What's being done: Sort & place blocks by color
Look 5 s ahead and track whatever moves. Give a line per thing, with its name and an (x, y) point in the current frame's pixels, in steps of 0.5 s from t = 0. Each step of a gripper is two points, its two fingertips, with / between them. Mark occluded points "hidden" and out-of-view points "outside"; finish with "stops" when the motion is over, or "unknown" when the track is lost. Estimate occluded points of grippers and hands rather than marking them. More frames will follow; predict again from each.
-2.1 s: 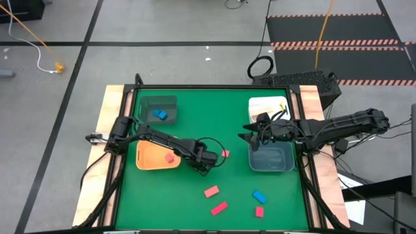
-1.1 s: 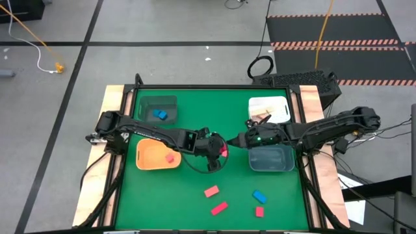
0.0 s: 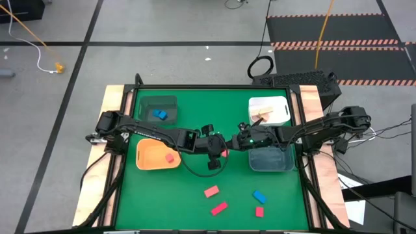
long red block: (222, 150) (224, 150) (238, 152) (252, 154) (263, 156) stops
robot's left gripper: (222, 144)/(223, 150) (221, 142)/(224, 154) (216, 140)/(220, 150) (217, 131)/(223, 140) (214, 135)/(221, 142) (219, 145)/(225, 152) (225, 147)/(224, 157) (227, 149)/(226, 159) (225, 153)/(225, 158) (224, 148)/(225, 153) (188, 148)/(189, 154)
robot's right gripper: (221, 145)/(223, 146) (222, 143)/(224, 143) (241, 139)/(243, 138) (269, 153)/(272, 151) (268, 155)/(275, 151) (265, 156)/(273, 152) (262, 155)/(270, 151) (259, 152)/(266, 149) (259, 151)/(266, 148) (251, 149)/(255, 146) (249, 148)/(247, 148)

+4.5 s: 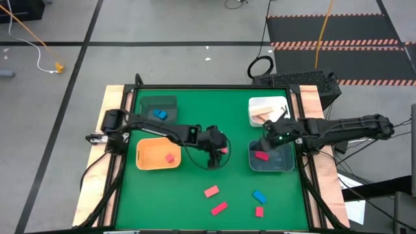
small pink cube: (224, 150) hidden hidden hidden hidden hidden hidden (162, 157) stops
robot's left gripper: (224, 148)/(225, 153) (188, 148)/(189, 154) (161, 153)/(162, 159) (158, 151)/(161, 161) (148, 146)/(152, 155) (170, 144)/(174, 152) (185, 150)/(186, 158) (184, 154)/(184, 163) (184, 151)/(185, 160) stops
robot's right gripper: (251, 149)/(255, 146) (249, 148)/(247, 148) (252, 167)/(249, 165) (243, 168)/(242, 168) (239, 165)/(235, 163) (230, 181)/(230, 176) (239, 211)/(247, 207) (259, 204)/(270, 200) (258, 196)/(269, 191) (254, 201)/(264, 194) (253, 195)/(261, 191)

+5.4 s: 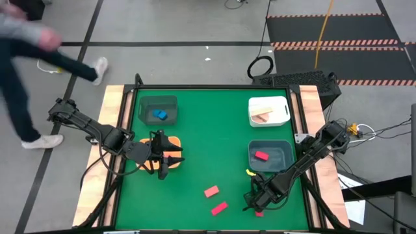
long blue block: hidden hidden (238, 177) (226, 147) (217, 122) (212, 110) (207, 107) (204, 105) (200, 101) (195, 97) (192, 94)
robot's left gripper: (184, 150)/(185, 159) (184, 150)/(185, 159) (190, 154)/(191, 163) (203, 147)/(204, 158) (201, 123)/(206, 134) (202, 110)/(207, 121) (201, 106)/(207, 116) (204, 106)/(206, 109) (206, 108)/(207, 111) (200, 97)/(202, 99) (179, 94)/(180, 95)
robot's right gripper: (257, 191)/(265, 188) (258, 195)/(262, 193) (236, 177)/(239, 175) (220, 143)/(221, 141) (217, 118)/(217, 117) (211, 108)/(211, 107) (207, 106)/(207, 105) (206, 107)/(207, 107) (205, 111)/(207, 106) (223, 122)/(225, 115) (236, 143)/(238, 139)

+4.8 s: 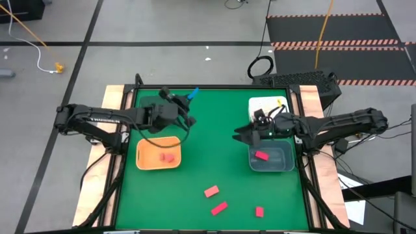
long blue block: (192, 94) hidden hidden hidden (153, 119) hidden hidden (153, 119) stops
robot's left gripper: (191, 95)/(193, 97) (160, 101)/(162, 101) (155, 108)/(157, 109) (156, 111)/(159, 111) (166, 108)/(170, 108) (174, 102)/(177, 103) (176, 110)/(178, 111) (177, 118)/(179, 120) (177, 124)/(179, 126) (177, 128)/(178, 131) (177, 129)/(178, 131)
robot's right gripper: (233, 136)/(234, 131) (238, 144)/(238, 142) (242, 144)/(238, 140) (243, 146)/(238, 142) (247, 140)/(241, 137) (244, 164)/(241, 159) (246, 209)/(252, 209) (252, 221)/(264, 222) (258, 212)/(270, 211) (253, 211)/(266, 210) (255, 213)/(264, 211)

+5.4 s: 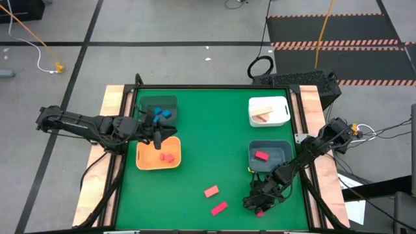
short red block: (259, 212) (241, 191) (238, 173) (257, 159) (261, 160) (261, 164) (261, 166) (261, 166) (261, 166) hidden hidden
robot's left gripper: (177, 129)/(178, 131) (176, 127)/(178, 129) (176, 127)/(178, 129) (176, 127)/(178, 129) (181, 136)/(183, 139) (191, 145)/(192, 148) (197, 165)/(198, 171) (200, 173)/(200, 178) (207, 194)/(207, 199) (215, 188)/(217, 196) (213, 186)/(215, 198)
robot's right gripper: (256, 211)/(260, 210) (237, 204)/(240, 203) (233, 166)/(236, 165) (259, 153)/(262, 152) (266, 163)/(272, 161) (262, 166)/(267, 165) (241, 156)/(241, 156) (242, 143)/(241, 142) (248, 157)/(245, 156) (253, 169)/(249, 168) (251, 170)/(248, 169)

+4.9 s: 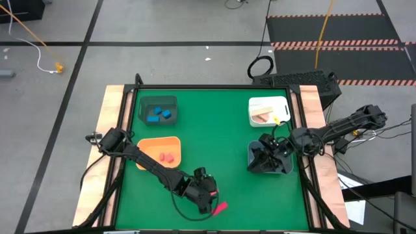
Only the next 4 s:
long pink block: (211, 191) (211, 191) (212, 191) (216, 190) (196, 170) (175, 160) (167, 158) (168, 157) hidden
robot's left gripper: (214, 185)/(216, 197) (211, 185)/(213, 197) (209, 186)/(211, 195) (215, 193)/(216, 199) (201, 169)/(202, 175) (166, 154)/(169, 159) (155, 153)/(159, 157) (153, 153)/(161, 159) (166, 153)/(173, 160)
robot's right gripper: (251, 170)/(248, 169) (249, 169)/(247, 167) (250, 168)/(247, 167) (247, 163)/(244, 161) (242, 142)/(240, 140) (236, 141)/(235, 139) (230, 147)/(230, 143) (226, 170)/(226, 163) (224, 183)/(222, 174)

